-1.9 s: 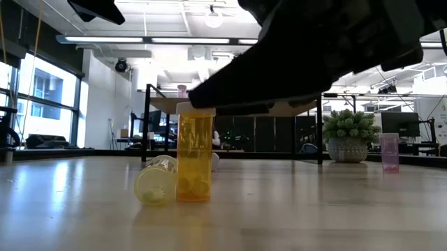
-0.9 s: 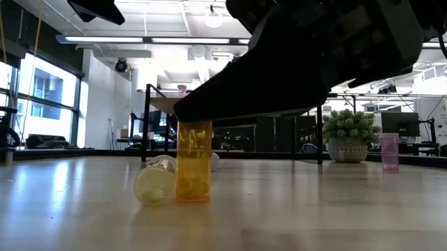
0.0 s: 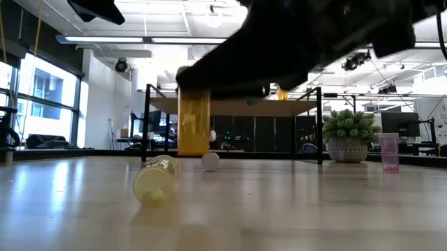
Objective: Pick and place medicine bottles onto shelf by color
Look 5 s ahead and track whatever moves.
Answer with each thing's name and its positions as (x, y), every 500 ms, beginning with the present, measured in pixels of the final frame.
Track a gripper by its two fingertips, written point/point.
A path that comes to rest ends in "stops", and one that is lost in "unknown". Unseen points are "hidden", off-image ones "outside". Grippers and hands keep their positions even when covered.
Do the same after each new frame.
orange pill bottle: (193, 112) (217, 21) (262, 1) hidden (296, 63) (291, 76) (289, 84) (288, 88) stops
robot's left gripper: (122, 21)/outside (132, 20)/(120, 5) (144, 21)/(141, 13) (155, 35)/(158, 31) (174, 30)/(179, 27) (183, 34)/(190, 29) stops
robot's right gripper: (179, 85)/(179, 93) (207, 2)/(210, 10) outside (296, 6)/(299, 8) (289, 56)/(292, 58) (281, 75)/(284, 76) (281, 82)/(284, 83) (280, 83)/(284, 85) (280, 84)/(285, 86) (280, 84)/(286, 86) (277, 77)/(283, 79)

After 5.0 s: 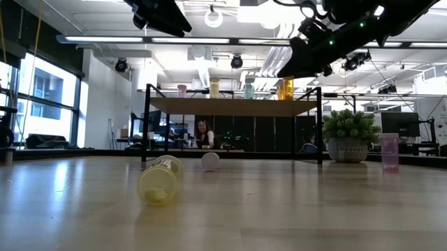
robot's left gripper: (184, 36)/(191, 31) (184, 36)/(190, 32) (184, 36)/(190, 32) (187, 36)/(192, 27) (187, 29)/(191, 18) (186, 22)/(188, 7) stops
robot's right gripper: (277, 77)/(283, 79) (277, 55)/(281, 58) (286, 25)/(287, 32) (323, 26)/(318, 41) outside/(393, 16) outside outside outside outside outside outside

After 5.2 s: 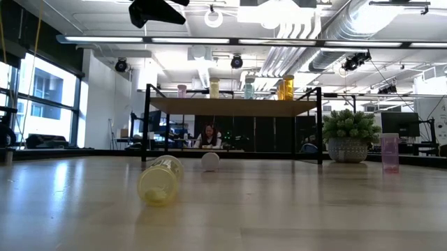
teal pill bottle: hidden hidden hidden hidden hidden (381, 35) (307, 19) (240, 7) (224, 5) (219, 2) (217, 1)
robot's left gripper: (185, 21)/(188, 5) (185, 21)/(188, 5) (185, 21)/(188, 6) (185, 21)/(188, 6) (187, 18)/(185, 5) (186, 8)/outside (187, 6)/outside outside outside outside outside
robot's right gripper: outside outside outside outside outside (360, 61)/(365, 66) (294, 32)/(297, 37) (231, 8)/(232, 16) (216, 6)/(216, 14) outside/(213, 4) outside

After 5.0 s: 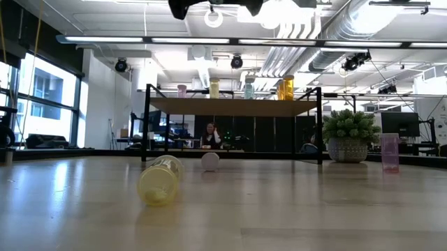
teal pill bottle: (217, 1) (217, 1) (217, 1) (217, 2) (217, 2) (217, 10) (215, 20) (215, 25) (218, 27) (220, 22) (222, 15)
robot's left gripper: outside outside outside outside outside (225, 1)/outside (217, 18)/(220, 15) (215, 29)/(218, 27) (221, 27)/(223, 23) (223, 20)/(225, 16) (226, 13)/(227, 9)
robot's right gripper: outside outside outside outside/(210, 1) outside/(210, 1) (212, 1)/(214, 12) (235, 20)/(240, 27) outside outside outside/(223, 3) outside/(224, 8)

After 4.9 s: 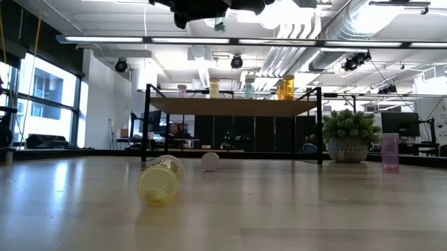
teal pill bottle: (222, 16) (223, 13) (223, 13) (223, 13) (223, 13) (222, 16) (222, 17) (222, 19) (227, 23) (238, 18) (254, 30)
robot's left gripper: (225, 13)/(227, 9) (227, 9)/(228, 5) (227, 9)/(228, 5) (227, 9)/(228, 5) (227, 9)/(228, 5) (226, 11)/(228, 7) (225, 13)/(227, 9) (224, 16)/(227, 10) (219, 23)/(226, 15) (214, 23)/(222, 17) (207, 18)/(214, 13)
robot's right gripper: outside/(223, 6) outside/(223, 7) outside/(224, 5) outside/(223, 3) outside/(221, 2) outside/(219, 8) (220, 2)/(219, 7) (220, 5)/(220, 10) (221, 13)/(222, 17) (236, 7)/(238, 11) (250, 23)/(253, 25)

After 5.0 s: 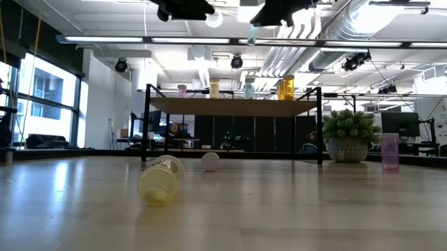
teal pill bottle: (254, 30) (253, 48) (252, 66) (250, 81) (249, 90) (247, 94) stops
robot's left gripper: (207, 18)/(214, 13) (193, 43)/(201, 40) (186, 58)/(194, 54) (183, 64)/(191, 60) stops
robot's right gripper: (250, 23)/(253, 25) (252, 42)/(255, 43) (247, 60)/(250, 62) (242, 81)/(245, 82) (244, 86)/(247, 88) (239, 91)/(243, 93) (240, 91)/(243, 93) (239, 91)/(244, 93) (239, 91)/(244, 93) (241, 85)/(246, 87) (246, 66)/(250, 69)

